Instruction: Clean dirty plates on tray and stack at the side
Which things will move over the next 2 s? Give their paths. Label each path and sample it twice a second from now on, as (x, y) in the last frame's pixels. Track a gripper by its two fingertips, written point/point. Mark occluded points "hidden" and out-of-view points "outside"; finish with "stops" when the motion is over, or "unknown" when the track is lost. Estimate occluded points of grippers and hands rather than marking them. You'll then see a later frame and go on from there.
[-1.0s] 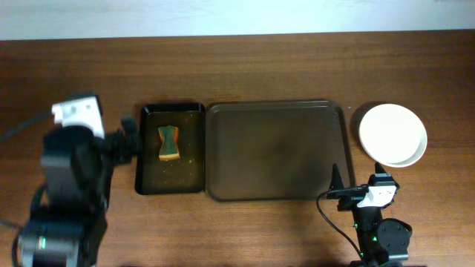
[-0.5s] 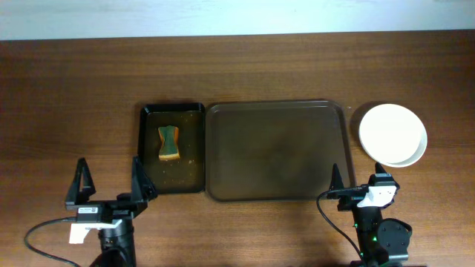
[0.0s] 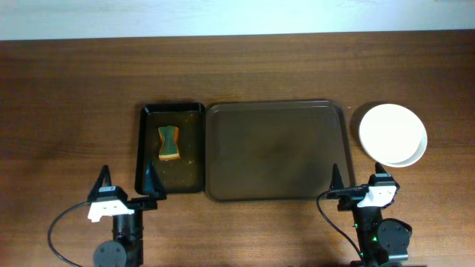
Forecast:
robot's left gripper: (108, 165)/(148, 160) (125, 172)/(163, 169) stops

